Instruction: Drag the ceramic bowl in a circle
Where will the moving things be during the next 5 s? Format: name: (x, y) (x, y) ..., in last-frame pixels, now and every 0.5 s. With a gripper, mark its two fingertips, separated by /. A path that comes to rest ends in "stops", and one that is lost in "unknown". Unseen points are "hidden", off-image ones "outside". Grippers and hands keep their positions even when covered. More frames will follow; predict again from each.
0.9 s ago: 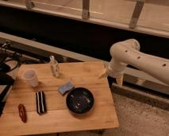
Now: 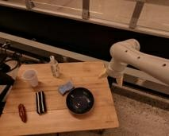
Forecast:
robot's right gripper: (100, 79)/(119, 85) (100, 79)/(119, 85) (100, 79)/(119, 85) (96, 80)/(115, 86) (93, 82)/(111, 87) (91, 85)/(109, 88) (89, 87)/(107, 90) (88, 88)/(107, 91) (88, 89)/(106, 92) (88, 89)/(106, 92) (85, 93)/(102, 93)

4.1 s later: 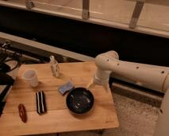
black ceramic bowl: (80, 101) (79, 100) (78, 99) (77, 98) (75, 97) (74, 96) (73, 95) (72, 94) (71, 93) (70, 92) (69, 91)
blue sponge: (66, 88) (66, 88) (65, 87) (65, 87) (64, 86) (63, 85) (63, 85) (62, 84) (62, 84) stops
robot's right gripper: (88, 89)/(106, 92) (88, 90)/(106, 92) (84, 94)/(102, 94) (84, 96)/(102, 97) (86, 99)/(103, 100) (85, 98)/(95, 98) (86, 94)/(87, 94) (85, 90)/(86, 90) (83, 90)/(84, 90) (81, 90)/(82, 89) (78, 90)/(85, 88)

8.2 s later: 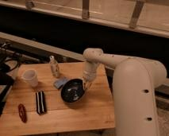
black ceramic bowl: (73, 92) (69, 91) (68, 89) (70, 89) (72, 90) (72, 90) (71, 90) (71, 90) stops
robot's right gripper: (86, 90)/(87, 91) (80, 90)/(84, 90) (74, 87)/(87, 88) (76, 85)/(89, 87) (89, 81)/(91, 81) (87, 81)/(92, 83) (78, 82)/(93, 85) (75, 85)/(92, 88) (75, 87)/(92, 90) (77, 89)/(92, 93) (80, 90)/(86, 91)

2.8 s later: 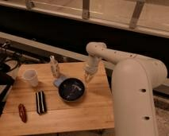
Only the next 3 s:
robot's right gripper: (81, 82)/(93, 84) (76, 84)/(92, 87) (75, 86)/(91, 89) (76, 88)/(92, 92) (78, 89)/(88, 91) (81, 90)/(82, 90) (82, 91)/(83, 91)

